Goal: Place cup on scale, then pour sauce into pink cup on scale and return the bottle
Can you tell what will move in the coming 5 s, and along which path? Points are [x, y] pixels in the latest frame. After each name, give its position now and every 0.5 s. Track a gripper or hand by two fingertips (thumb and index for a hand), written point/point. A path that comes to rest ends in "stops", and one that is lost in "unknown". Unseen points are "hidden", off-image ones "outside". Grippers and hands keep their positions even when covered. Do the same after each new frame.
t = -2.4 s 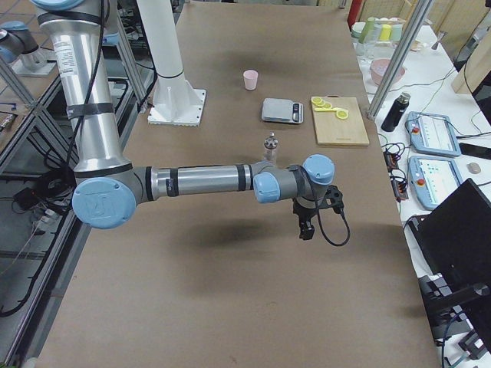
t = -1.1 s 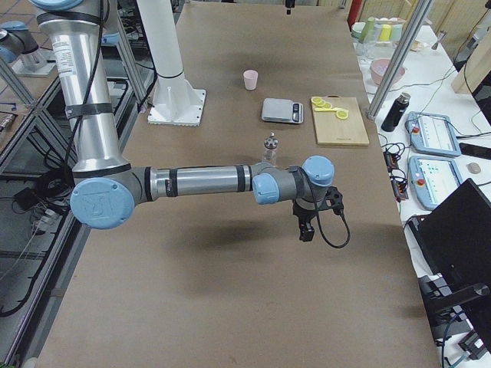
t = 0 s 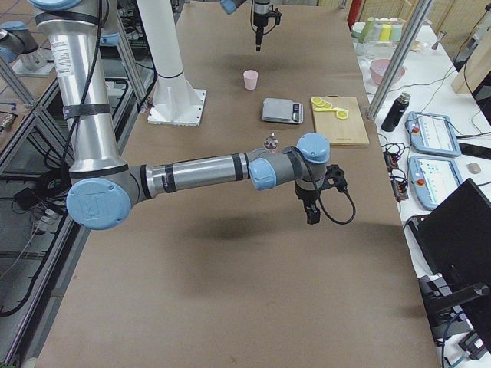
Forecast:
pink cup: [250, 80] [250, 80] [250, 80] [250, 80] [250, 80] [250, 80] [250, 80] [250, 80] [255, 79] [261, 79] [267, 83]
human hand: outside outside [26, 333]/[28, 339] [48, 253]/[51, 261] [61, 173]/[64, 182] [65, 134]/[68, 143] outside outside outside outside outside
robot's left gripper: [258, 46]/[257, 53] [254, 53]/[253, 60] [252, 59]/[251, 67] [252, 65]/[250, 72] [252, 69]/[251, 75] [252, 71]/[251, 77] [250, 74]/[249, 78] [249, 76]/[248, 78] [250, 76]/[250, 77] [257, 75]/[257, 76] [266, 79]/[266, 79]
robot's right gripper: [301, 201]/[310, 223] [300, 193]/[312, 214] [298, 182]/[311, 203] [298, 177]/[311, 197] stops

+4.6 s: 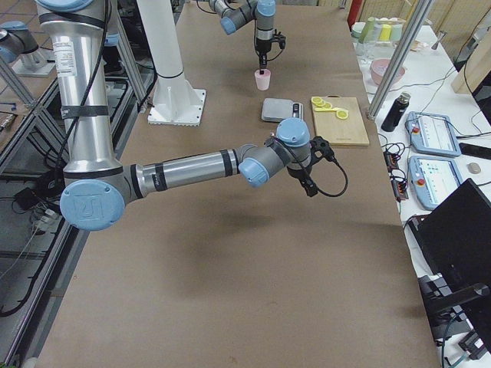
pink cup: [262, 79] [269, 85] [275, 91] [281, 97] stops
robot's left gripper: [260, 76]/[260, 76] [269, 80]/[269, 81] [273, 87]/[273, 88] [277, 95]/[277, 95] [275, 97]/[276, 97] [275, 97]/[275, 97] [274, 98]/[274, 98] [272, 90]/[276, 97] [274, 72]/[277, 80] [279, 58]/[281, 66] [279, 54]/[282, 62]
robot's right gripper: [296, 175]/[310, 194] [296, 175]/[310, 194] [296, 175]/[310, 194] [296, 175]/[310, 194] [296, 175]/[310, 194] [296, 175]/[310, 194] [296, 175]/[310, 194] [296, 175]/[309, 194] [287, 158]/[302, 176] [270, 152]/[288, 167] [266, 154]/[284, 168]

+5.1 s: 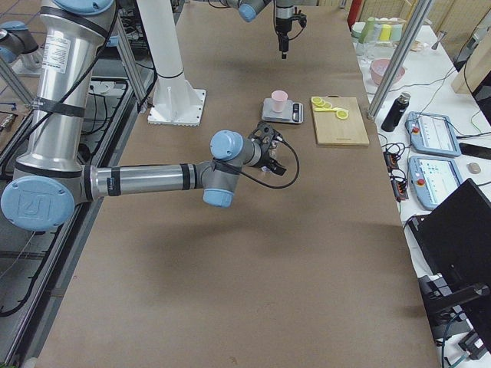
robot's right gripper: [265, 156]/[283, 170] [262, 170]/[279, 182] [261, 159]/[277, 171] [253, 154]/[270, 166] [248, 151]/[264, 161] [250, 152]/[266, 163] [256, 153]/[271, 164] [258, 152]/[272, 163] [259, 152]/[273, 162] stops

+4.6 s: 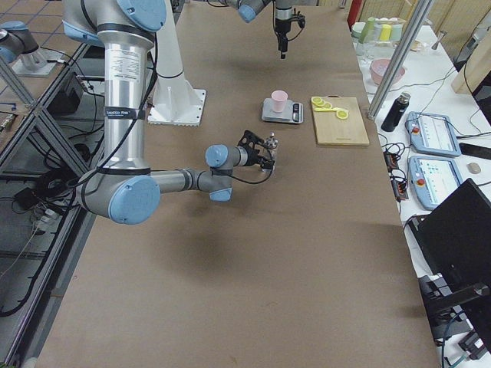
clear glass sauce bottle with metal spout: [269, 154] [269, 154] [269, 154] [270, 154] [270, 154] [271, 153] [272, 150] [274, 145] [275, 140] [279, 133] [283, 124]
robot's left gripper: [279, 53]/[281, 61] [279, 53]/[281, 61] [279, 53]/[281, 61] [279, 54]/[281, 61] [279, 53]/[281, 61] [279, 53]/[281, 61] [279, 54]/[281, 61] [279, 54]/[281, 61] [279, 53]/[282, 61] [282, 48]/[282, 56] [284, 37]/[282, 45]
robot's right gripper: [260, 153]/[274, 163] [263, 152]/[277, 161] [264, 150]/[278, 160] [265, 155]/[279, 165] [267, 154]/[280, 163] [268, 152]/[281, 162] [270, 152]/[280, 160] [272, 151]/[281, 159] [275, 141]/[285, 148] [279, 134]/[289, 140] [284, 129]/[294, 132]

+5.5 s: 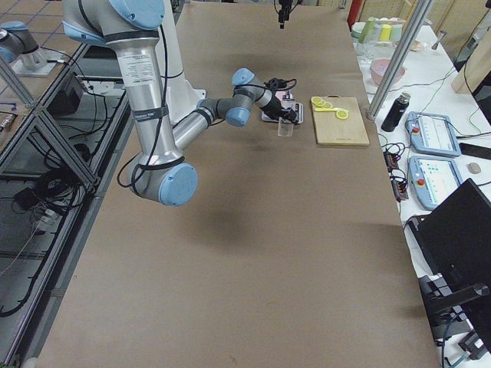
clear glass sauce bottle with metal spout: [286, 116] [282, 112] [279, 109] [282, 111] [285, 113] [287, 112] [288, 111] [289, 109] [288, 107] [287, 105] [286, 103]
robot's left gripper: [285, 24]/[280, 32] [281, 17]/[276, 24] [279, 20]/[273, 26] [278, 18]/[272, 24] [278, 18]/[272, 23] [278, 15]/[273, 20] [278, 13]/[274, 18] [278, 12]/[274, 17] [279, 12]/[275, 17] [280, 11]/[276, 17] [283, 9]/[279, 14]
robot's right gripper: [286, 124]/[296, 125] [279, 119]/[289, 117] [278, 120]/[289, 116] [282, 121]/[292, 116] [286, 124]/[296, 117] [288, 124]/[298, 117] [289, 120]/[300, 112] [290, 120]/[301, 112] [291, 118]/[301, 109] [289, 112]/[298, 106] [284, 108]/[293, 105]

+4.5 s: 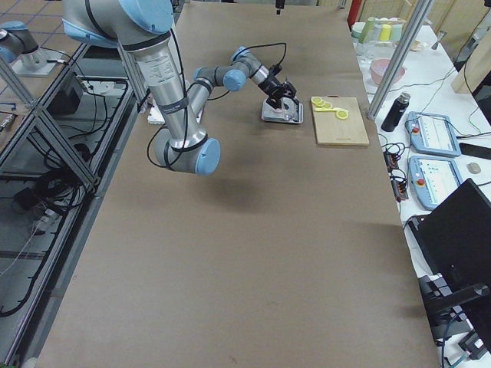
clear glass sauce bottle with metal spout: [287, 105] [286, 103] [285, 100] [285, 102] [286, 121] [286, 135] [287, 145] [286, 150] [284, 152] stops
robot's left gripper: [280, 11]/[276, 17] [283, 9]/[279, 14] [285, 7]/[281, 13] [287, 6]/[283, 12] stops
robot's right gripper: [289, 112]/[298, 106] [284, 108]/[293, 105] [282, 107]/[290, 109] [283, 107]/[291, 112] [285, 121]/[292, 130] [287, 137]/[293, 147] [288, 148]/[294, 158] [287, 153]/[293, 163] [285, 154]/[291, 164] stops

